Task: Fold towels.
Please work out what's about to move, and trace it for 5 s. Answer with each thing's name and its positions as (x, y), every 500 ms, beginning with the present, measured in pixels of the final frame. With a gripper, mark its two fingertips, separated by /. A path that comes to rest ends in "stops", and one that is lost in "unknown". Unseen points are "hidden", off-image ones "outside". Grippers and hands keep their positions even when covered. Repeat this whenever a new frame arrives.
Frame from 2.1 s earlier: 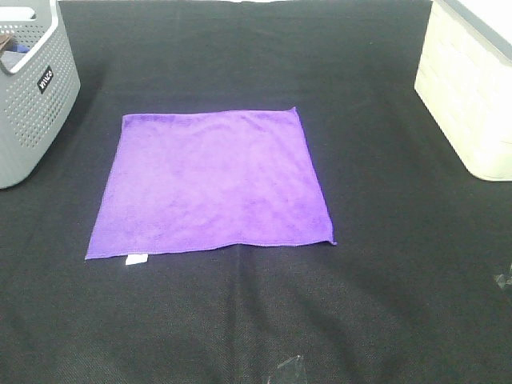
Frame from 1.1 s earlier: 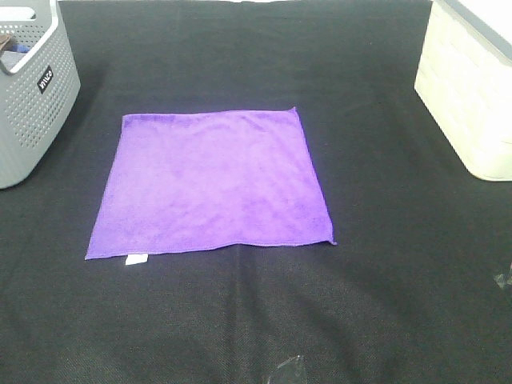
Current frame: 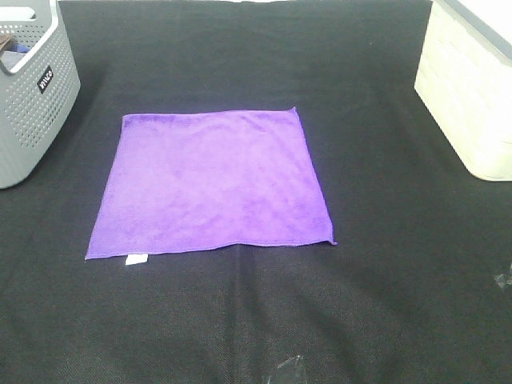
left gripper: outside outside outside outside outside (14, 200)/(0, 202) (60, 217)/(3, 220) (83, 215)/(22, 225) (103, 210)/(43, 228) (127, 209)/(68, 230) (154, 212)/(98, 231)
right gripper: outside outside outside outside outside (370, 190)/(431, 206) (342, 195)/(394, 213) (332, 197)/(379, 216) (324, 199)/(368, 219) (311, 204)/(353, 222) (292, 213)/(332, 226)

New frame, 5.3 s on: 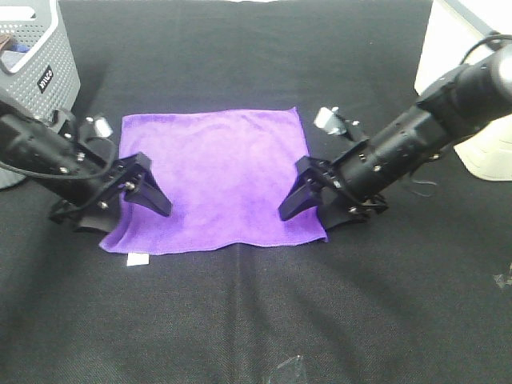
purple towel: (214, 182) (216, 182) (216, 185) (217, 210) (219, 196) (217, 186) (214, 178) (215, 179) stops
left gripper: (169, 214)/(114, 232) (158, 230)/(133, 238) (139, 249)/(132, 250) (97, 265)/(89, 268) (93, 210)/(85, 212) (114, 175)/(107, 178) (133, 151)/(127, 154) (140, 150)/(122, 152) (138, 150)/(95, 155) (138, 158)/(88, 168) (146, 170)/(102, 182)
right gripper: (282, 218)/(322, 229) (292, 230)/(311, 234) (301, 231)/(306, 231) (328, 258)/(335, 259) (320, 194)/(326, 196) (305, 164)/(311, 166) (294, 145)/(299, 146) (289, 148)/(304, 150) (287, 155)/(317, 157) (287, 157)/(325, 159) (289, 158)/(328, 161)

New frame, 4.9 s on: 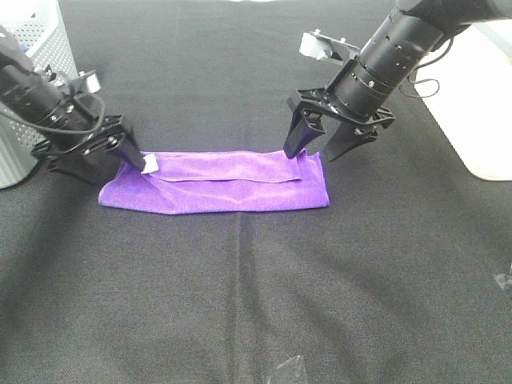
purple towel: (215, 182) (216, 182) (217, 182) (220, 182) (230, 180) (250, 178) (270, 175) (278, 174) stops
left gripper: (143, 169)/(96, 182) (153, 175)/(117, 182) (162, 182)/(138, 182) (155, 184)/(147, 183) (185, 172)/(173, 172) (250, 156)/(229, 158) (316, 139)/(285, 143) (342, 142)/(308, 146) (342, 156)/(309, 161) (359, 177)/(325, 185) (329, 150)/(292, 157)
right gripper: (289, 157)/(327, 160) (290, 160)/(328, 163) (291, 163)/(329, 165) (294, 169)/(333, 172) (301, 146)/(343, 150) (313, 97)/(358, 102) (325, 48)/(373, 54) (332, 21)/(382, 29) (335, 9)/(388, 18) (337, 5)/(390, 14) outside

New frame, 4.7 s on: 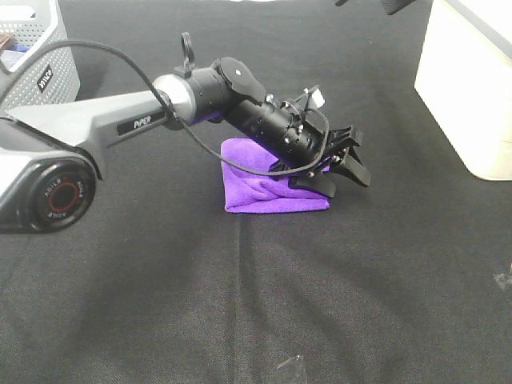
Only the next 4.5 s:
left gripper: (368, 185)/(334, 195) (295, 120)/(256, 124) (208, 38)/(161, 32) outside outside outside outside outside outside outside
right gripper: (337, 5)/(390, 14) outside (504, 26)/(510, 29) outside outside outside outside outside outside outside

